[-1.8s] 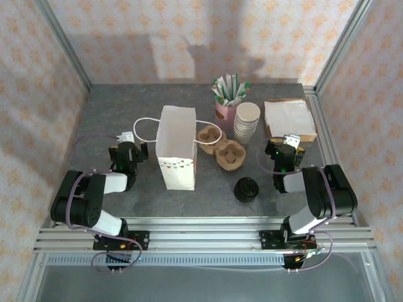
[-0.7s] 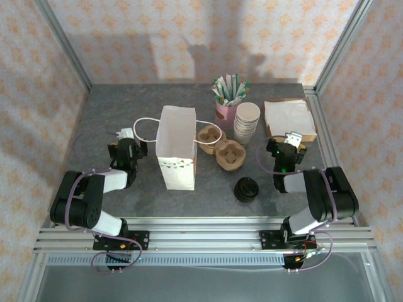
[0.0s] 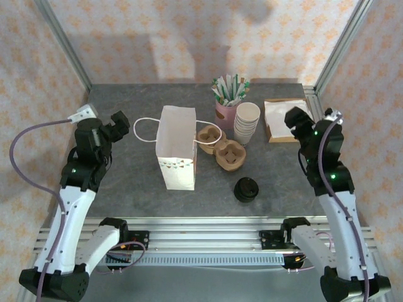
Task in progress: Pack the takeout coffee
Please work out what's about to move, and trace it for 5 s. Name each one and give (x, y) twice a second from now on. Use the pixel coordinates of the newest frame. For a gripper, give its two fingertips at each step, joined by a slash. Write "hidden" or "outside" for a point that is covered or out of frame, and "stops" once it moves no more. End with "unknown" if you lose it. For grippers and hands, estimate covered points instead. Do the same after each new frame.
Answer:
black and white paper cup: (247, 117) (247, 117) (247, 117) (246, 117) (246, 114) (250, 105) (246, 127) (225, 182) (218, 191) (215, 192) (213, 193)
robot's left gripper: (94, 127)/(118, 114) (117, 127)/(138, 118) (122, 127)/(142, 119) (123, 127)/(143, 119) (122, 128)/(142, 119) (122, 128)/(142, 119) (121, 129)/(142, 120) stops
robot's right gripper: (293, 110)/(306, 123) (261, 117)/(267, 123) (259, 114)/(264, 119) (257, 112)/(260, 115) (258, 113)/(258, 113) (262, 99)/(262, 99) (265, 123)/(266, 123) (236, 183)/(236, 183) (230, 185)/(233, 185) (229, 176)/(238, 179) (246, 177)/(263, 186)

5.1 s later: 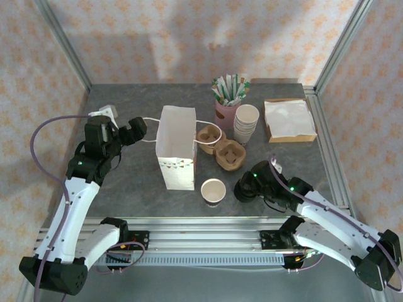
black plastic lid: (247, 187) (247, 187) (247, 187) (246, 187) (246, 187) (246, 187) (246, 185) (247, 183) (248, 180) (238, 182) (220, 185)
robot's right gripper: (246, 180)/(263, 189) (241, 181)/(258, 190) (242, 182)/(258, 191) (241, 182)/(257, 190) (241, 181)/(258, 188) (240, 180)/(257, 187) (239, 181)/(257, 187) (240, 182)/(257, 187) (244, 178)/(260, 183) (231, 172)/(248, 173) (211, 183)/(229, 181)

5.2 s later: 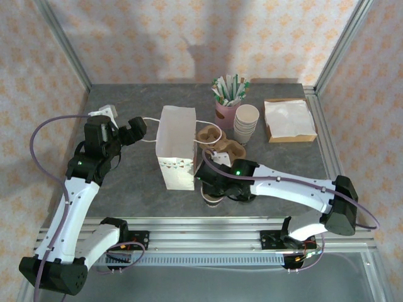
robot's right gripper: (209, 184)/(227, 181) (207, 186)/(225, 184) (206, 187)/(223, 185) (203, 188)/(221, 185) (206, 189)/(223, 186) (207, 190)/(224, 188) (206, 190)/(223, 188) (208, 186)/(226, 185) (208, 186)/(229, 185) (212, 187)/(231, 185) (216, 195)/(236, 181)

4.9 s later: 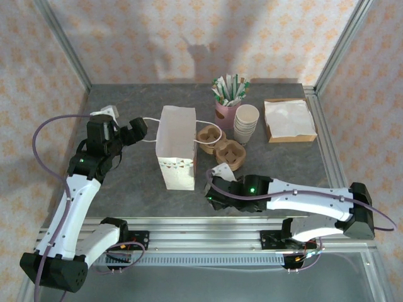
robot's right gripper: (216, 195)/(235, 185) (220, 187)/(232, 171) (217, 197)/(224, 178) (215, 196)/(221, 178) (215, 197)/(221, 179) (214, 198)/(220, 181) (213, 196)/(221, 179) (212, 191)/(222, 174) (226, 160)/(242, 149) (229, 144)/(239, 141) (221, 147)/(229, 142)

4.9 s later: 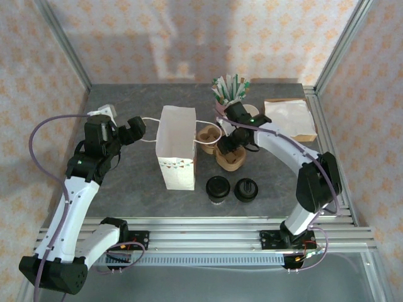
brown pulp cup carrier: (221, 146) (221, 146) (221, 146) (221, 146) (221, 146) (222, 145) (225, 139) (238, 143) (247, 142) (248, 133) (248, 124)
robot's left gripper: (116, 130)/(139, 121) (116, 130)/(139, 121) (116, 130)/(139, 121) (116, 130)/(139, 121) (117, 130)/(139, 121) (117, 130)/(139, 121) (117, 130)/(139, 121) (116, 130)/(138, 121) (124, 129)/(141, 123) (126, 130)/(144, 125) (143, 141)/(158, 138)
robot's right gripper: (222, 148)/(231, 144) (218, 145)/(227, 140) (217, 149)/(225, 142) (218, 148)/(226, 142) (217, 148)/(226, 142) (218, 147)/(224, 142) (221, 140)/(228, 136) (234, 144)/(243, 143) (248, 141)/(257, 141) (244, 141)/(253, 141) (251, 127)/(261, 127)

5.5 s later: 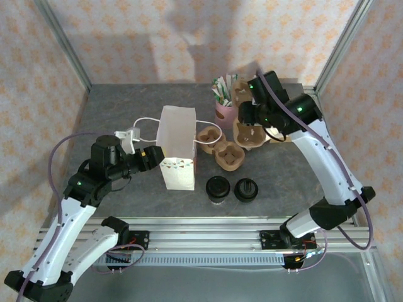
brown pulp cup carrier: (247, 115) (220, 119) (193, 123) (183, 127) (183, 131) (180, 130) (175, 128) (172, 127) (173, 129) (176, 133) (178, 135)
white paper bag: (177, 147) (180, 149) (183, 150) (184, 151) (184, 151) (183, 151) stops
robot's left gripper: (155, 154)/(165, 151) (169, 161)/(178, 159) (161, 163)/(172, 162) (143, 162)/(157, 161) (143, 162)/(157, 162) (143, 162)/(158, 162) (144, 162)/(159, 162) (144, 162)/(159, 161) (143, 162)/(158, 161) (143, 162)/(158, 160) (136, 155)/(153, 152)
robot's right gripper: (244, 114)/(254, 114) (207, 113)/(217, 112) (179, 123)/(189, 122) (179, 126)/(188, 124) (178, 126)/(188, 125) (176, 125)/(185, 124) (172, 128)/(181, 127) (169, 128)/(178, 127) (168, 126)/(178, 125) (174, 129)/(183, 128) (177, 132)/(185, 131)

